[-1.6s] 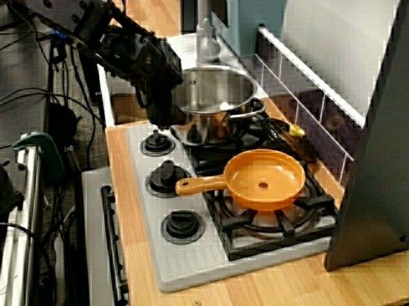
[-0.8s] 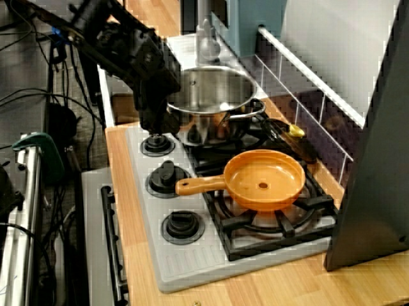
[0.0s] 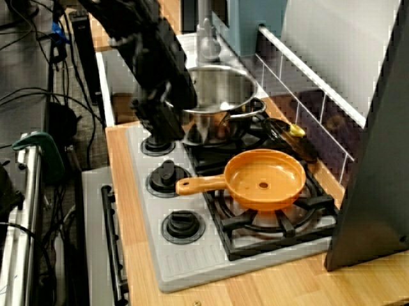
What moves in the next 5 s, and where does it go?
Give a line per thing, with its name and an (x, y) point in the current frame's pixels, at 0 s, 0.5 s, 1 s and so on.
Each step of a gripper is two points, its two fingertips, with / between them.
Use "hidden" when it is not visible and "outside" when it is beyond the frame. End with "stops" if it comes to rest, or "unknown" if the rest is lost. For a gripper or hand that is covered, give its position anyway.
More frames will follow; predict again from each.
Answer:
orange frying pan: (253, 181) (253, 181) (253, 181) (253, 181) (253, 181) (254, 183) (248, 178) (240, 164) (225, 103) (215, 53) (218, 52)
black robot gripper: (178, 136)/(191, 104) (181, 165)/(193, 130) (186, 183)/(197, 148) (193, 187)/(203, 156) (201, 201)/(211, 168) (204, 202)/(211, 175) (197, 191)/(203, 169) (188, 173)/(194, 154) (176, 119)/(181, 99) (170, 75)/(173, 57) (176, 74)/(179, 57)

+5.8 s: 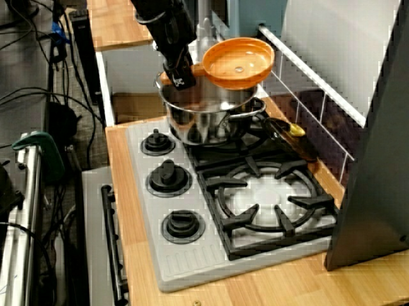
orange frying pan: (228, 66) (222, 77) (216, 79) (196, 104) stops
black robot gripper: (189, 86)/(191, 69) (182, 96)/(185, 77) (175, 99)/(179, 78) (178, 101)/(179, 75) (179, 99)/(180, 72) (180, 99)/(181, 73) (181, 99)/(183, 72) (186, 100)/(188, 74) (190, 102)/(193, 77) (195, 104)/(198, 79) (196, 106)/(201, 82)

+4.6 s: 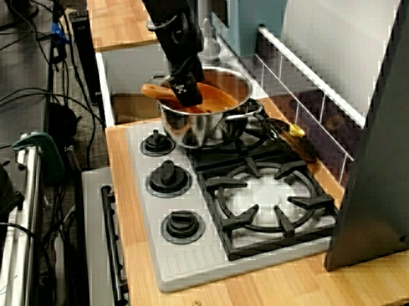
orange frying pan: (197, 105) (197, 103) (197, 105) (197, 103) (197, 97) (196, 91) (193, 81) (189, 69) (188, 59) (193, 52) (199, 68)
black robot gripper: (196, 104)/(199, 80) (196, 106)/(201, 82) (197, 110)/(203, 84) (198, 113)/(203, 89) (201, 111)/(205, 91) (203, 109)/(206, 94) (200, 98)/(203, 86) (196, 86)/(199, 74) (195, 77)/(199, 65) (199, 73)/(204, 60) (206, 93)/(212, 79)

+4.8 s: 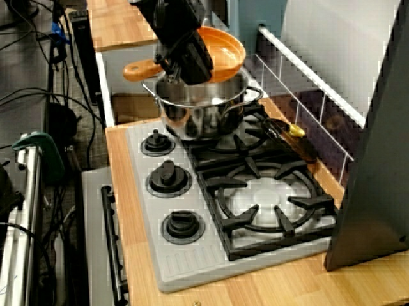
orange frying pan: (197, 57) (204, 85) (217, 114) (230, 143) (243, 171) (243, 177) (243, 182) stops
black robot gripper: (204, 81)/(209, 67) (211, 112)/(217, 97) (224, 144)/(230, 128) (236, 176)/(242, 160) (249, 207)/(255, 191) (251, 212)/(257, 191) (254, 217)/(260, 192) (255, 211)/(262, 176) (247, 175)/(258, 142) (222, 142)/(234, 109) (201, 114)/(209, 81)

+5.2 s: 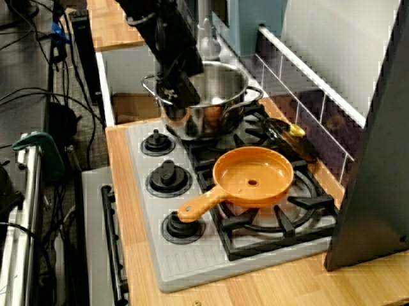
stainless steel pot: (202, 101) (202, 101) (202, 101) (202, 101) (202, 101) (202, 100) (202, 99) (202, 98) (205, 102) (210, 104) (213, 105)
black robot gripper: (192, 103)/(199, 71) (190, 106)/(193, 75) (190, 112)/(194, 81) (194, 121)/(198, 92) (199, 127)/(203, 101) (199, 123)/(204, 103) (199, 116)/(204, 100) (201, 113)/(205, 97) (204, 118)/(208, 101) (209, 123)/(213, 106) (211, 125)/(216, 105)

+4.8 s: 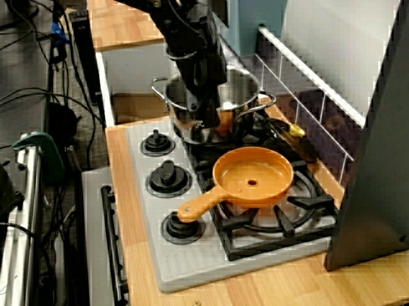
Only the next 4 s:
black robot gripper: (212, 126)/(216, 109) (211, 122)/(216, 99) (211, 118)/(216, 89) (215, 116)/(218, 84) (224, 128)/(220, 94) (237, 138)/(216, 112) (237, 144)/(214, 119) (238, 151)/(212, 127) (238, 157)/(210, 135)

